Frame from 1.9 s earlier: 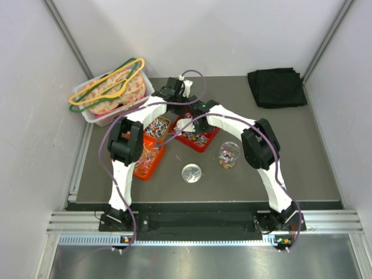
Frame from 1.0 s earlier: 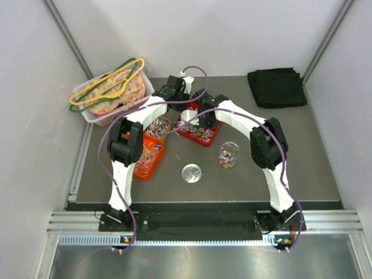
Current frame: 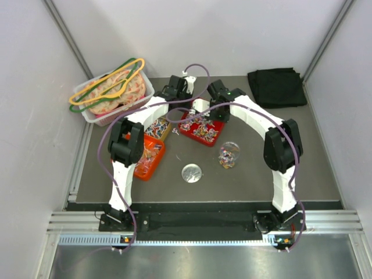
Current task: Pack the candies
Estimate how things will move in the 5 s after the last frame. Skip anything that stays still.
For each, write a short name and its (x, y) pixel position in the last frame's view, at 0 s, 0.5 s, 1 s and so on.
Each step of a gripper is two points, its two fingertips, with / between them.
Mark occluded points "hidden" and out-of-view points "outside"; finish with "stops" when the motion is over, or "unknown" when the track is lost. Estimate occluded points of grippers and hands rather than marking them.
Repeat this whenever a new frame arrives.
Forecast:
clear plastic scoop: (194, 121) (204, 123) (217, 128) (228, 136) (231, 144) (232, 149) (231, 150) (230, 152) (227, 148) (206, 125) (193, 119)
robot's left gripper: (189, 109)/(189, 109) (186, 108)/(187, 108) (185, 108)/(186, 108) (182, 107)/(182, 107) (181, 108)/(182, 108) (181, 108)/(181, 108) (180, 109)/(181, 109) (180, 109)/(181, 109) (180, 109)/(180, 109) (182, 109)/(182, 109) (183, 109)/(184, 109)
robot's right gripper: (222, 121)/(222, 120) (233, 127)/(233, 126) (246, 127)/(246, 126) (261, 145)/(261, 143) (269, 145)/(269, 144) (268, 141)/(268, 139) (268, 137)/(267, 136) (264, 134)/(263, 132) (263, 127)/(262, 126) (241, 99)/(240, 98) (227, 94)/(226, 93)

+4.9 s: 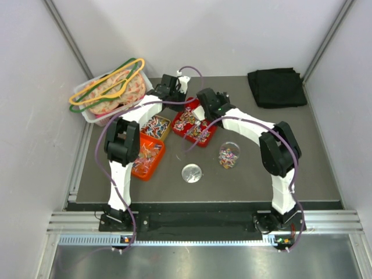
clear plastic scoop: (193, 120) (194, 117) (203, 118) (207, 120) (207, 122) (207, 119) (207, 118) (207, 118) (201, 118) (192, 120) (187, 121)
robot's right gripper: (227, 94)/(226, 93) (233, 93)/(233, 91) (263, 100)/(263, 99) (260, 117)/(260, 116) (255, 124)/(255, 123) (252, 117)/(252, 115) (247, 117)/(248, 116) (257, 109)/(258, 107) (235, 96)/(235, 95) (224, 104)/(223, 103) (219, 103)/(218, 102)

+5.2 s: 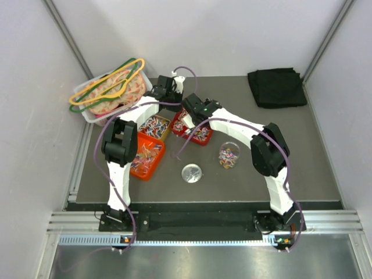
red candy tray: (194, 122) (192, 126) (191, 129) (190, 130) stops
clear plastic scoop: (186, 121) (184, 124) (183, 126) (183, 127) (183, 128) (184, 127) (181, 127) (181, 128) stops
robot's right gripper: (217, 103)/(216, 102) (215, 107)/(214, 106) (212, 112)/(211, 111) (212, 114)/(211, 113) (211, 112)/(211, 112) (216, 114)/(216, 113) (212, 112)/(211, 111) (208, 114)/(207, 113) (203, 123)/(203, 122) (204, 126)/(203, 125) (206, 129)/(206, 128)

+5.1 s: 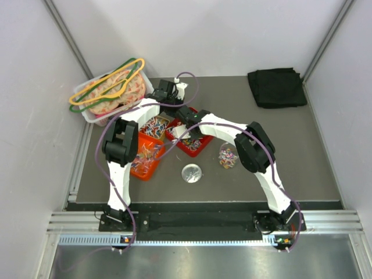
red candy tray: (190, 132) (190, 132) (195, 131) (195, 131) (195, 130) (195, 130) (196, 128) (198, 128) stops
clear plastic scoop: (179, 130) (179, 130) (183, 127) (183, 127) (183, 126) (183, 126) (184, 126) (196, 127) (218, 136) (231, 147) (231, 151)
robot's left gripper: (182, 116)/(182, 116) (182, 116)/(182, 116) (185, 114)/(186, 114) (186, 114)/(186, 114) (186, 113)/(186, 113) (186, 113)/(186, 113) (186, 113)/(186, 113) (186, 113)/(187, 113) (187, 112)/(187, 112) (187, 111)/(188, 112) (186, 109)/(194, 112)
robot's right gripper: (206, 130)/(206, 129) (207, 131)/(207, 130) (210, 132)/(210, 130) (209, 130)/(209, 129) (210, 129)/(210, 128) (210, 125)/(210, 124) (209, 121)/(209, 119) (227, 122)/(227, 120) (248, 135)/(248, 134) (265, 148)/(265, 147) (268, 148)/(267, 147)

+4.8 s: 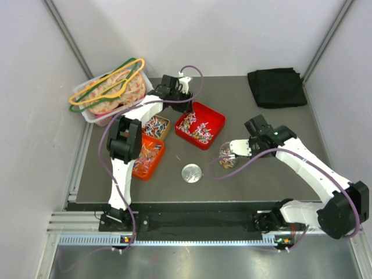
clear plastic scoop: (231, 151) (231, 151) (231, 151) (230, 151) (229, 151) (229, 152) (218, 135) (203, 121) (198, 119) stops
robot's left gripper: (187, 109)/(193, 112) (185, 109)/(193, 112) (183, 106)/(191, 109) (182, 105)/(191, 108) (180, 106)/(189, 109) (178, 107)/(187, 110) (177, 106)/(186, 109) (178, 107)/(186, 109) (181, 109)/(188, 112) (186, 111)/(187, 112) (185, 110)/(186, 110)
robot's right gripper: (267, 150)/(267, 148) (269, 139)/(269, 138) (268, 137)/(268, 136) (268, 134)/(268, 133) (262, 130)/(262, 129) (259, 127)/(258, 126) (256, 107)/(256, 106) (239, 97)/(239, 96) (230, 93)/(230, 92) (230, 95)/(229, 95) (226, 98)/(225, 97)

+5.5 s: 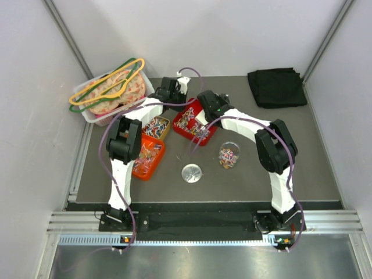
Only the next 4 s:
robot's right gripper: (226, 96)/(225, 95) (219, 98)/(218, 97) (223, 92)/(222, 91) (220, 97)/(219, 97) (212, 104)/(211, 103) (211, 101)/(210, 101) (213, 108)/(212, 107) (201, 115)/(200, 114) (211, 92)/(210, 92)

